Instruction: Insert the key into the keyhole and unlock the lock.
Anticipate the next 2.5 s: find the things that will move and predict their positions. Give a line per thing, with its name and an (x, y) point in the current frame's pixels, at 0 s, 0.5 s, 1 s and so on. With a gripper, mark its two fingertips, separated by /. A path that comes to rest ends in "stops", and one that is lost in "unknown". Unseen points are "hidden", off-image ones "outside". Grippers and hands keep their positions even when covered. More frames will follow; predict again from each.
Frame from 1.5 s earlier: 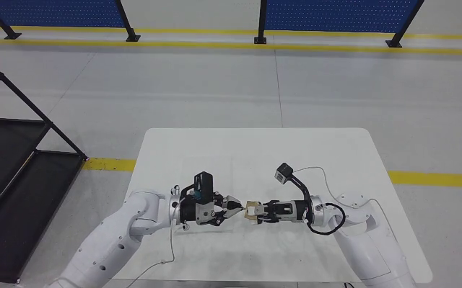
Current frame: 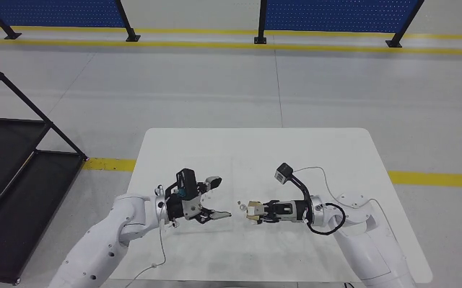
brass padlock: (257, 211) (256, 208) (255, 205) (255, 203) (255, 203) (246, 204)
small silver key: (245, 207) (245, 204) (246, 201) (247, 198) (252, 197) (252, 194)
robot's left gripper: (220, 178)/(230, 218) (197, 169)/(210, 212) stops
robot's right gripper: (247, 213)/(247, 213) (247, 213)/(247, 213) (241, 202)/(242, 202) (249, 201)/(249, 202) (252, 201)/(253, 202) (246, 179)/(270, 195)

